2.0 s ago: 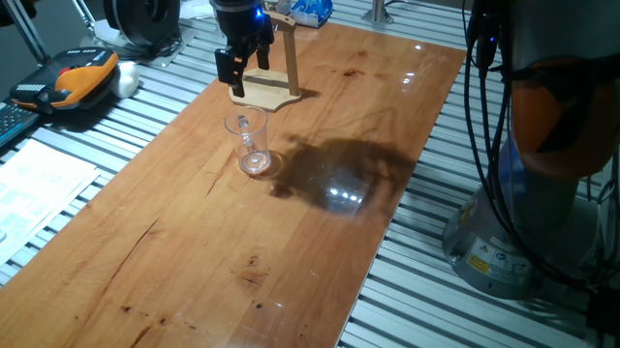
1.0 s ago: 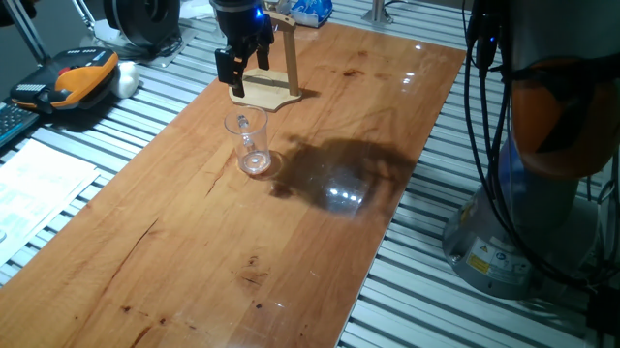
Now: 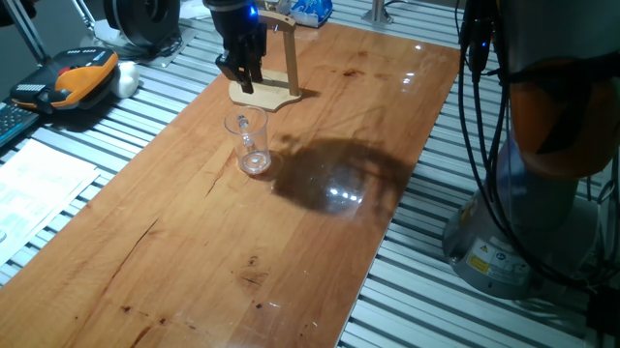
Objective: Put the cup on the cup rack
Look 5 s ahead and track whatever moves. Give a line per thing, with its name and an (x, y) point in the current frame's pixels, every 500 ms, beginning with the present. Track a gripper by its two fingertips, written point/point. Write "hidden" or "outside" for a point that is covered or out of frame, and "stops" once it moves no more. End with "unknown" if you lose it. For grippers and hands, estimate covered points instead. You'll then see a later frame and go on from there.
gripper: (248, 92)/(257, 82) (253, 87)/(253, 87) (253, 87)/(253, 87) (252, 87)/(252, 87) (252, 88)/(252, 88) (250, 90)/(250, 90) (242, 94)/(242, 94) (239, 96)/(239, 96) (235, 99)/(235, 99) (233, 102)/(233, 102) (232, 105)/(232, 105)

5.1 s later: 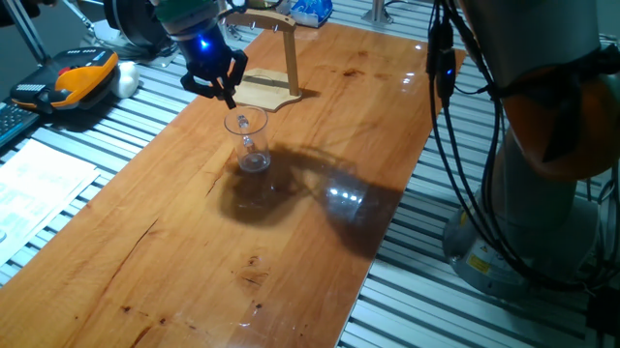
gripper: (231, 106)/(231, 106) (231, 108)/(231, 108) (230, 109)/(231, 108) (231, 108)/(231, 108) (230, 109)/(230, 109) (227, 112)/(231, 110) (224, 113)/(233, 110) (221, 115)/(234, 111) stops

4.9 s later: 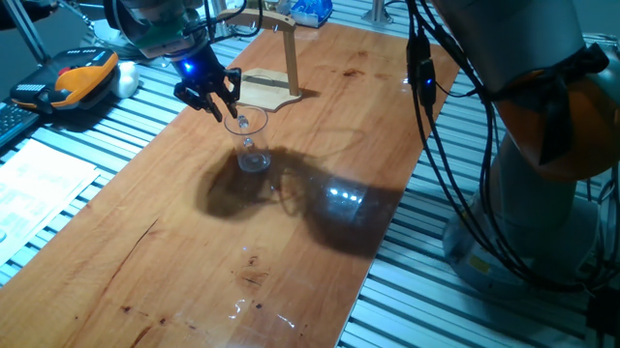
gripper: (221, 119)/(234, 116) (219, 121)/(232, 117) (221, 121)/(230, 119) (225, 120)/(225, 120) (225, 120)/(225, 120) (221, 120)/(221, 120) (217, 121)/(217, 121) (218, 122)/(218, 122) (220, 123)/(220, 123) (218, 124)/(222, 124) (217, 125)/(225, 123)

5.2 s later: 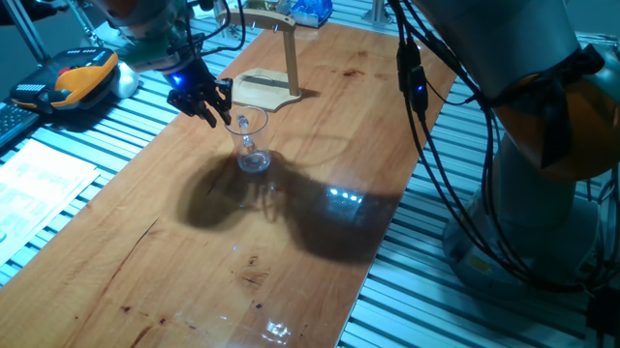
clear plastic cup: (249, 140) (249, 140) (249, 140) (249, 140) (249, 140) (250, 140) (252, 138) (254, 134) (252, 120) (250, 107) (249, 94)
gripper: (216, 125)/(228, 123) (218, 125)/(230, 122) (221, 125)/(233, 122) (223, 128)/(236, 125) (224, 129)/(237, 126) (225, 129)/(238, 125) (230, 127)/(235, 126) (232, 124)/(234, 123) (232, 110)/(234, 109) (227, 87)/(229, 87) (229, 85)/(231, 84)

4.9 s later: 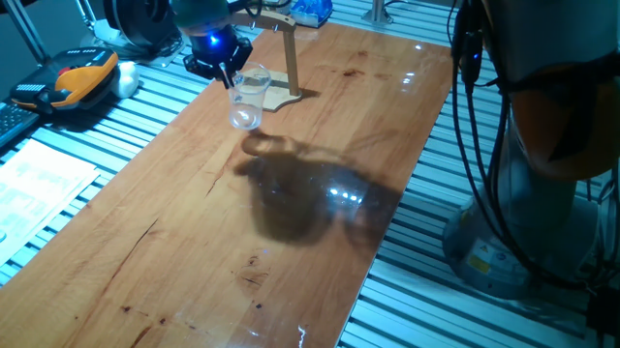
clear plastic cup: (248, 96) (255, 86) (262, 80) (268, 75) (273, 73) (273, 73) (273, 74) (273, 75) (274, 73) (274, 68) (274, 62)
gripper: (228, 86)/(230, 85) (235, 76)/(237, 76) (243, 69)/(245, 69) (248, 66)/(250, 65) (255, 66)/(257, 65) (255, 64)/(257, 63) (253, 65)/(255, 64) (253, 65)/(255, 65) (253, 65)/(255, 64) (253, 63)/(255, 63) (252, 58)/(254, 58)

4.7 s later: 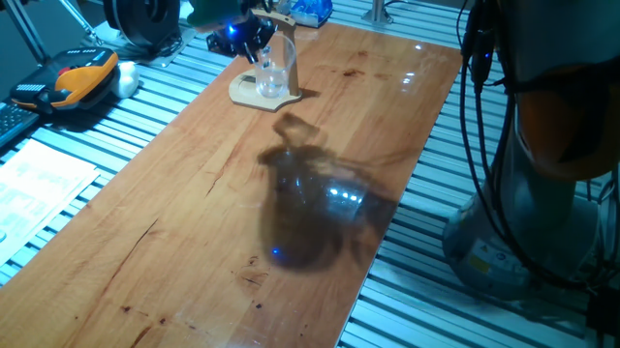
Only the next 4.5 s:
clear plastic cup: (274, 65) (274, 61) (275, 58) (276, 54) (277, 51) (278, 47) (281, 47) (284, 47) stops
gripper: (253, 60)/(255, 60) (252, 58)/(254, 57) (254, 52)/(256, 52) (256, 49)/(258, 48) (259, 42)/(261, 41) (261, 41)/(263, 40) (265, 39)/(267, 38) (269, 39)/(270, 38) stops

